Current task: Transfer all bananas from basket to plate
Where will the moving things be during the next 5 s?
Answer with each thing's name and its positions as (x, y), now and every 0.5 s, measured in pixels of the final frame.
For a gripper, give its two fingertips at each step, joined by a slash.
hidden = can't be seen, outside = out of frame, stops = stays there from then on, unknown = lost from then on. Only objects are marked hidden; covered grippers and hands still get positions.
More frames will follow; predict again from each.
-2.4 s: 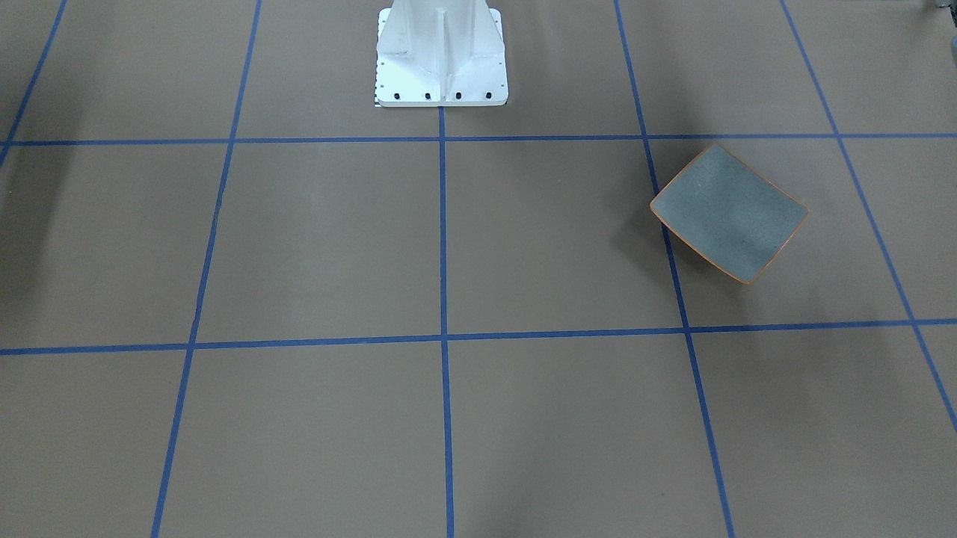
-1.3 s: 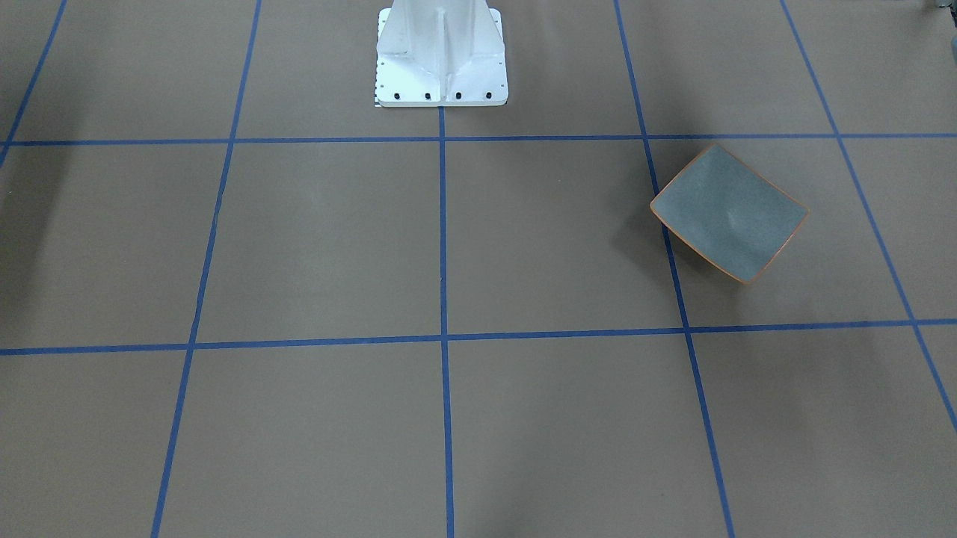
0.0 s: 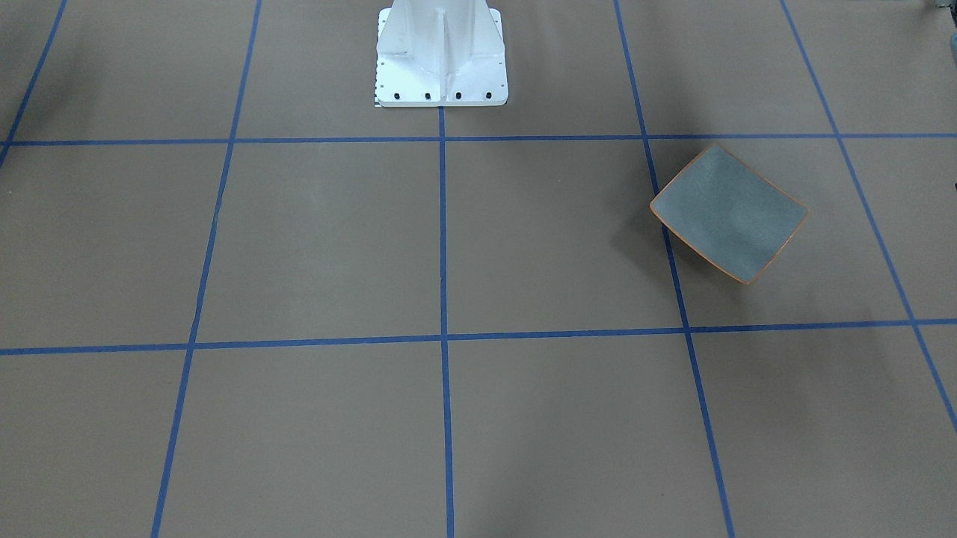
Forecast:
robot's left gripper: outside outside outside outside outside outside outside/(952, 184) outside/(945, 182) outside/(951, 204) outside/(950, 215) (946, 256)/(883, 212)
robot's right gripper: outside outside outside outside outside outside outside outside outside outside (109, 236)/(82, 241)

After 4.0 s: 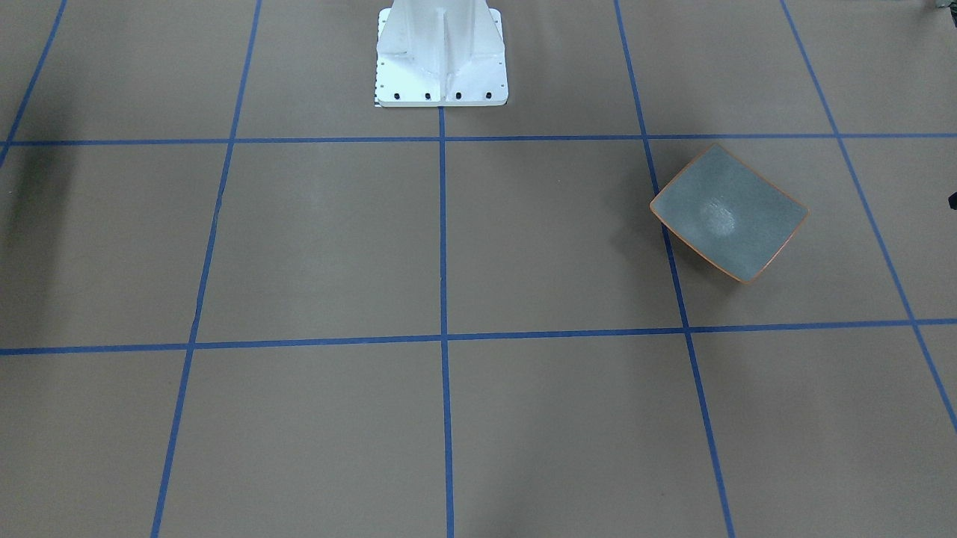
yellow banana: hidden hidden hidden (220, 259) (325, 224) (430, 189) (465, 168) (487, 150) (492, 144) (493, 137) (490, 130)
robot's left gripper: outside/(951, 203) outside/(951, 215) (949, 256)/(886, 212) (871, 259)/(814, 216) (744, 235)/(696, 204) (623, 218)/(577, 198) (561, 185)/(525, 181) (524, 155)/(490, 152) (504, 142)/(472, 137) (488, 135)/(469, 131) (487, 137)/(471, 133)
robot's right gripper: outside outside (101, 236)/(75, 242) (244, 218)/(216, 228) (349, 186)/(322, 204) (445, 145)/(417, 166) (480, 123)/(453, 145) (500, 104)/(473, 126) (504, 98)/(478, 121) (506, 95)/(480, 118) (520, 51)/(470, 103)

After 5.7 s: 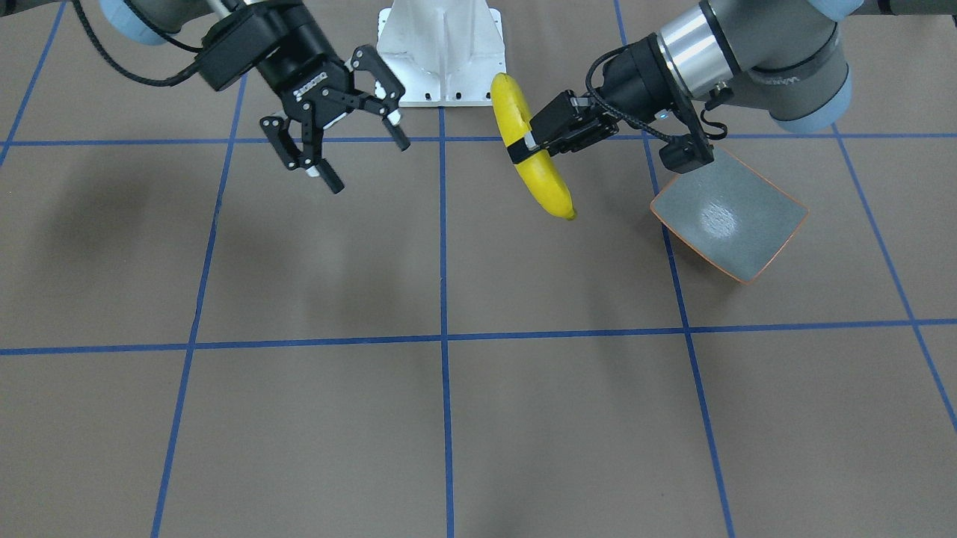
yellow banana: (529, 149) (603, 167) (658, 184) (700, 201) (741, 217) (728, 218) (719, 217) (726, 218) (733, 218) stops
robot's left gripper: (525, 158)/(510, 155) (600, 176)/(587, 174) (685, 198)/(672, 196) (727, 216)/(712, 214) (745, 223)/(727, 219) (758, 220)/(729, 211) (754, 217)/(716, 200) (747, 216)/(706, 195) stops
robot's right gripper: (411, 147)/(350, 187) (247, 246)/(179, 256) (83, 279)/(6, 286) outside outside outside outside outside outside outside outside

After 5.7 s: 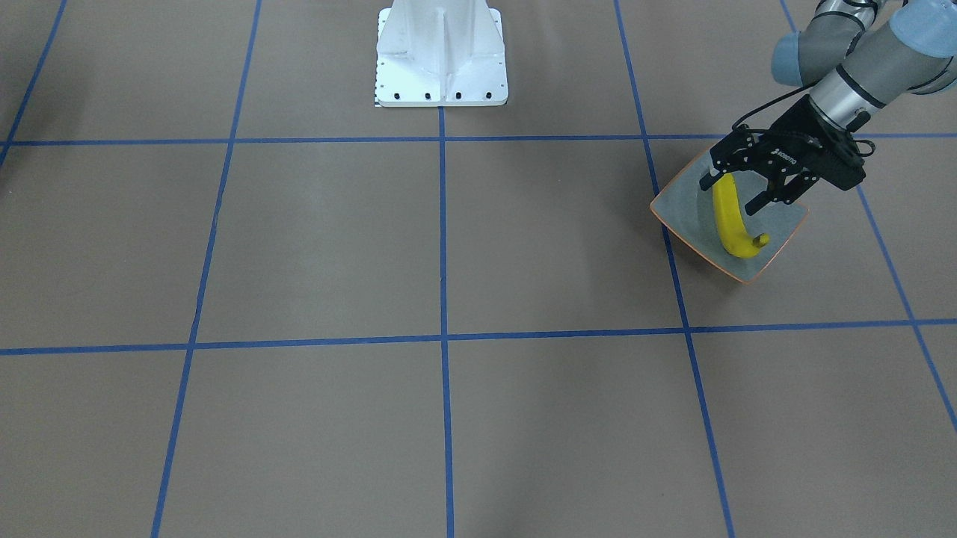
yellow banana: hidden hidden hidden hidden (4, 217) (92, 209) (210, 198) (297, 184) (347, 166) (391, 151) (409, 154)
robot's left gripper: (744, 212)/(702, 188) (744, 212)/(702, 189) (737, 213)/(696, 190) (685, 225)/(643, 198) (548, 204)/(506, 166) (464, 166)/(420, 119) (436, 143)/(392, 90) (426, 129)/(384, 73) (426, 128)/(384, 73) (420, 125)/(384, 76) (406, 114)/(390, 92)
robot's right gripper: outside outside outside outside outside (72, 275)/(55, 270) (226, 219)/(207, 219) (325, 183)/(304, 188) (376, 155)/(354, 162) (398, 144)/(376, 152) (406, 134)/(379, 146)

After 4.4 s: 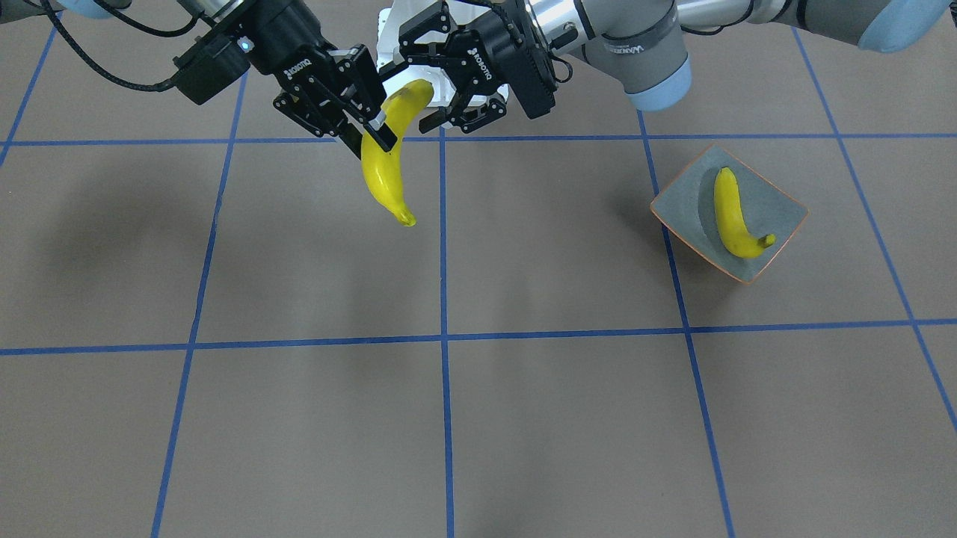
yellow banana: (387, 151) (405, 153) (424, 156) (523, 188) (605, 208) (676, 217) (723, 223) (719, 221) stops
robot's left gripper: (423, 127)/(384, 75) (408, 115)/(388, 88) (421, 123)/(404, 102) (507, 154)/(492, 138) (607, 191)/(593, 179) (687, 204)/(671, 193) (724, 204)/(707, 193) (736, 203)/(699, 177) (719, 189)/(680, 153) (711, 194)/(672, 157) (706, 195)/(668, 157)
robot's right gripper: (394, 146)/(372, 154) (404, 136)/(381, 147) (396, 120)/(345, 146) (290, 193)/(236, 200) (159, 252)/(93, 244) (36, 285)/outside outside outside outside outside outside

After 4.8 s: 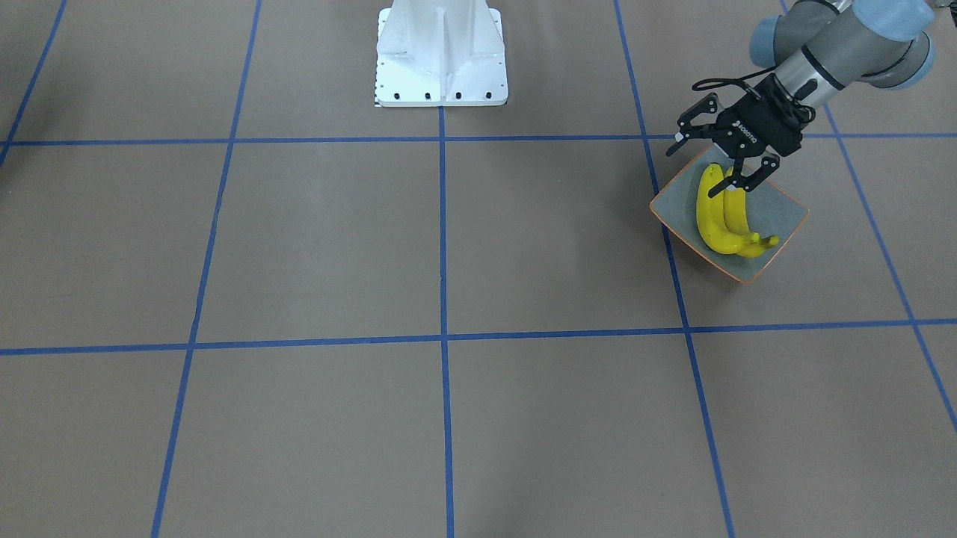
robot's left gripper: (707, 194)/(669, 157) (704, 195)/(666, 157) (704, 195)/(666, 156) (705, 194)/(667, 155) (705, 194)/(667, 155) (705, 194)/(667, 156) (705, 195)/(667, 156) (705, 196)/(667, 158) (701, 198)/(663, 159) (657, 215)/(618, 175) (577, 212)/(537, 170)

